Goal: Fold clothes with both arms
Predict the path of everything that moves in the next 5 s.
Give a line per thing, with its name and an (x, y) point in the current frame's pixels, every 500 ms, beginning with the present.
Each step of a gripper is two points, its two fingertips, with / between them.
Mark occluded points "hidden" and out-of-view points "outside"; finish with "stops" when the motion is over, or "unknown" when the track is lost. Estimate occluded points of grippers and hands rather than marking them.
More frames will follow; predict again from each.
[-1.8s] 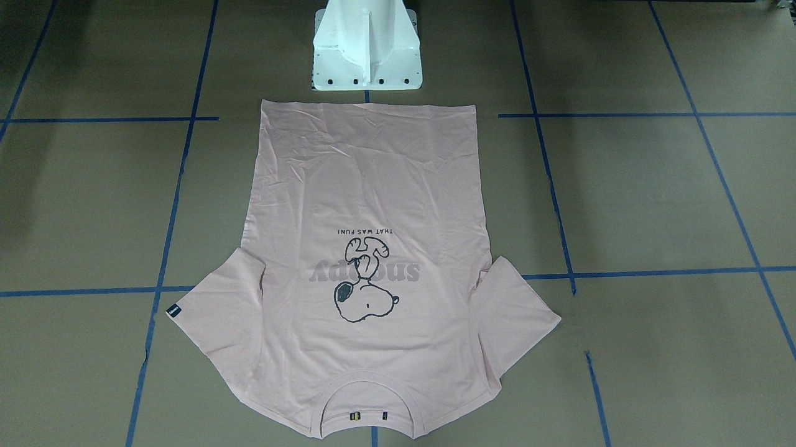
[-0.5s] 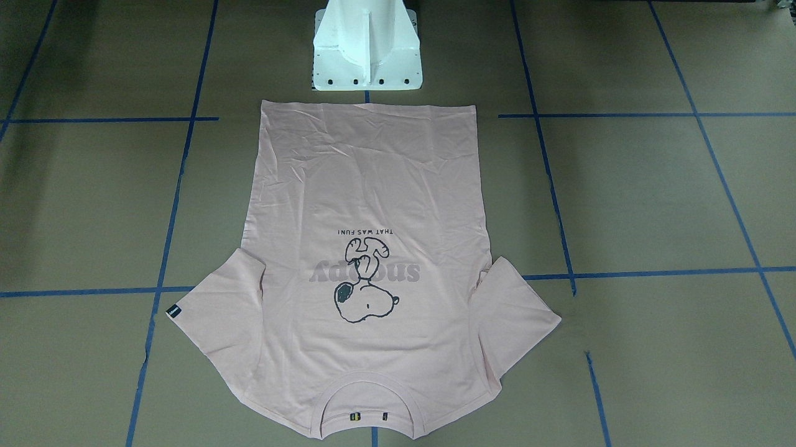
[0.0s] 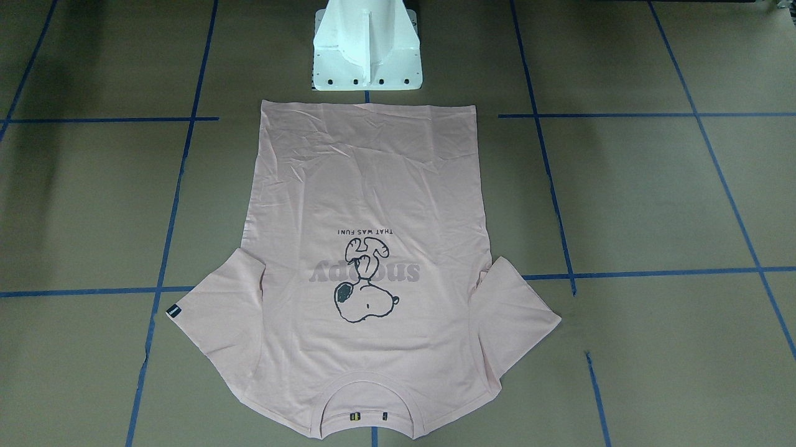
robot's left gripper: outside outside/(766, 222) outside/(764, 221) outside/(764, 221) outside/(763, 221) outside/(763, 221) outside/(764, 221) outside/(764, 221) outside/(764, 220) outside/(764, 227) (712, 274)/(669, 249)
robot's right gripper: outside (13, 267)/outside (149, 306)/(110, 306) (178, 324)/(148, 323) (189, 321)/(161, 321) (189, 319)/(166, 319) (183, 319)/(182, 319) (226, 326)/(225, 326) (282, 316)/(279, 315) (302, 313)/(271, 308) (211, 317)/(152, 320)

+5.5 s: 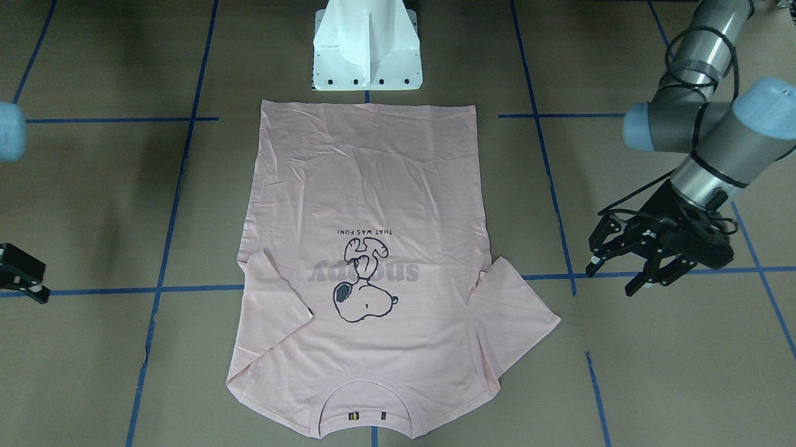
robot's left gripper: (628, 293)/(590, 274) (577, 322)/(545, 312) (563, 340)/(535, 333) (560, 335)/(535, 330) (560, 333)/(540, 328) (549, 328)/(549, 327) (529, 316)/(529, 316) (456, 298)/(456, 298) (441, 307)/(429, 307) (461, 265)/(412, 256) (474, 194)/(428, 179)
robot's right gripper: (53, 301)/outside (2, 279)/outside outside outside outside outside outside outside (4, 278)/outside (89, 237)/(34, 248) (210, 143)/(166, 147)

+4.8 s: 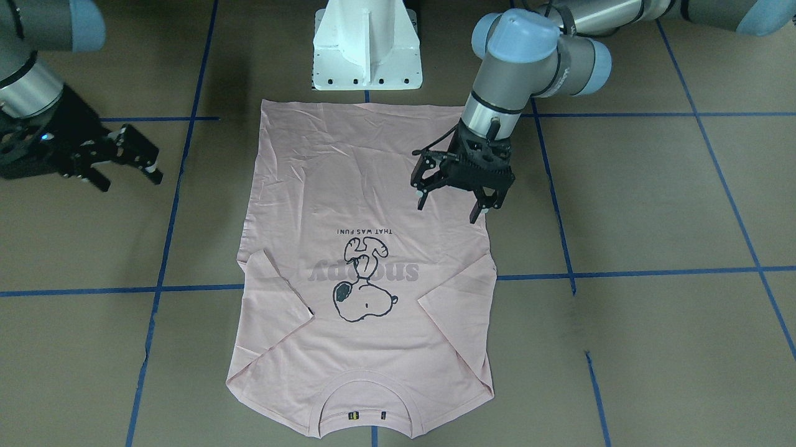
robot's left gripper: (469, 221)/(421, 208) (477, 161)/(435, 147) (485, 131)/(454, 125) (477, 115)/(451, 112) (473, 110)/(450, 108) (476, 111)/(454, 109) (480, 112)/(459, 110) (471, 112)/(465, 111) (467, 110)/(466, 110) (461, 105)/(460, 105) (460, 104)/(459, 104)
robot's right gripper: (160, 181)/(112, 189) (255, 111)/(216, 112) (266, 97)/(231, 96) (266, 96)/(231, 96) (266, 96)/(231, 96) (266, 97)/(231, 97) (266, 98)/(231, 98) (266, 99)/(231, 98) (267, 103)/(234, 102) (271, 109)/(248, 107) (273, 113)/(251, 111)

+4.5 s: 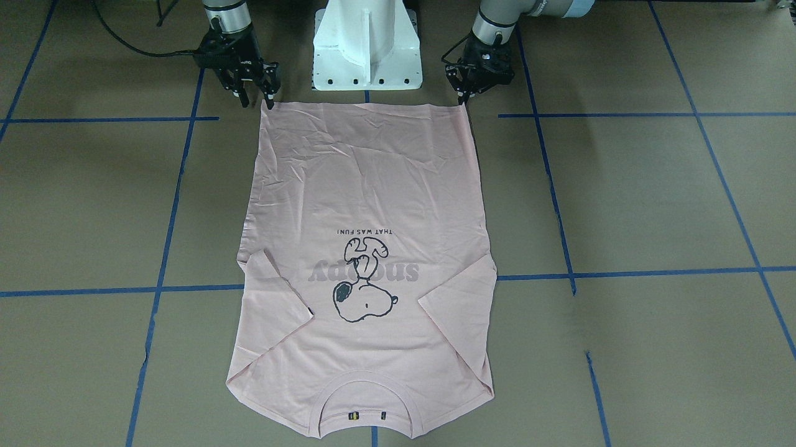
pink Snoopy T-shirt: (364, 269) (364, 269) (364, 269) (364, 269) (364, 269) (359, 223) (355, 191) (355, 216) (356, 235) (357, 244) (359, 253)
robot's left gripper: (461, 105)/(460, 105) (460, 104)/(459, 104) (459, 104)/(459, 104) (460, 104)/(459, 104) (458, 103)/(457, 103) (448, 71)/(447, 71) (466, 2)/(465, 2) (471, 73)/(470, 73) (483, 173)/(482, 173) (489, 256)/(488, 256) (499, 302)/(499, 301)
robot's right gripper: (271, 109)/(248, 107) (273, 113)/(251, 111) (273, 111)/(255, 110) (270, 109)/(262, 108) (265, 107)/(265, 107) (250, 74)/(249, 74) (219, 10)/(218, 10) (227, 58)/(226, 57) (229, 155)/(228, 155) (220, 248)/(219, 248) (228, 307)/(227, 307)

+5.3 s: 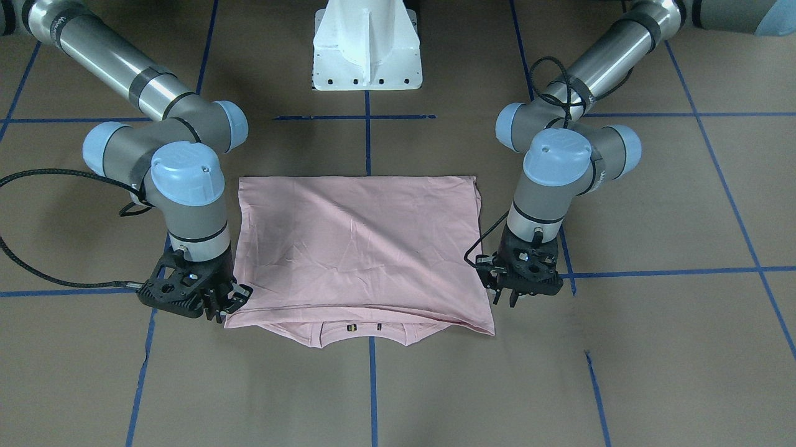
pink Snoopy T-shirt: (359, 258) (359, 258) (359, 258) (359, 258) (359, 258) (360, 259) (360, 260) (373, 269) (400, 289) (427, 309) (443, 320)
robot's left gripper: (508, 305)/(496, 303) (526, 267)/(481, 254) (515, 200)/(477, 191) (476, 178)/(459, 175) (474, 179)/(457, 175) (475, 181)/(459, 179) (470, 184)/(470, 184) (512, 223)/(511, 223) (548, 320)/(547, 320) (583, 379)/(582, 379) (578, 372)/(548, 364)
robot's right gripper: (220, 319)/(216, 318) (203, 330)/(159, 324) (197, 310)/(144, 305) (196, 308)/(143, 303) (194, 308)/(142, 303) (193, 308)/(140, 303) (193, 309)/(140, 303) (195, 308)/(143, 303) (196, 308)/(144, 302) (199, 306)/(147, 301) (264, 290)/(217, 283)

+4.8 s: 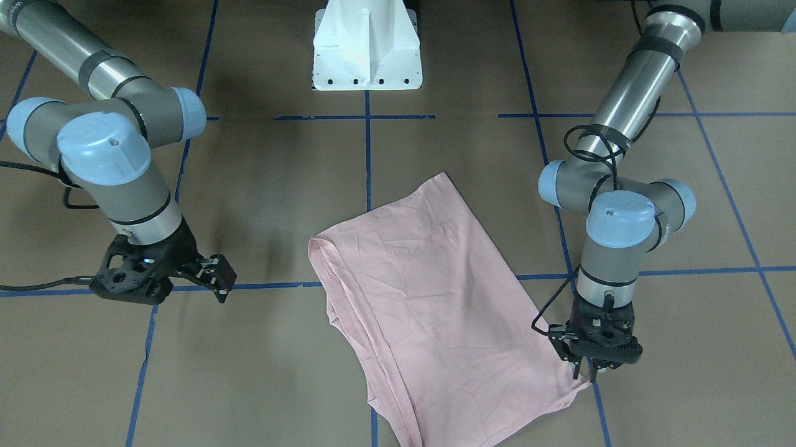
pink Snoopy T-shirt: (443, 320) (443, 320) (443, 320) (443, 320) (443, 320) (443, 320) (443, 319) (435, 315) (414, 299) (388, 277) (366, 258)
robot's left gripper: (587, 380)/(575, 378) (583, 361)/(532, 347) (587, 351)/(536, 337) (589, 348)/(538, 335) (589, 348)/(538, 334) (589, 347)/(538, 334) (589, 347)/(538, 334) (589, 347)/(538, 334) (585, 346)/(535, 332) (566, 338)/(517, 323) (509, 280)/(464, 266)
robot's right gripper: (225, 299)/(174, 293) (308, 281)/(268, 276) (345, 282)/(316, 278) (344, 281)/(322, 278) (341, 281)/(320, 279) (340, 281)/(320, 278) (335, 280)/(328, 279) (333, 272)/(332, 272) (312, 213)/(311, 212) (289, 185)/(288, 184) (290, 171)/(262, 170)

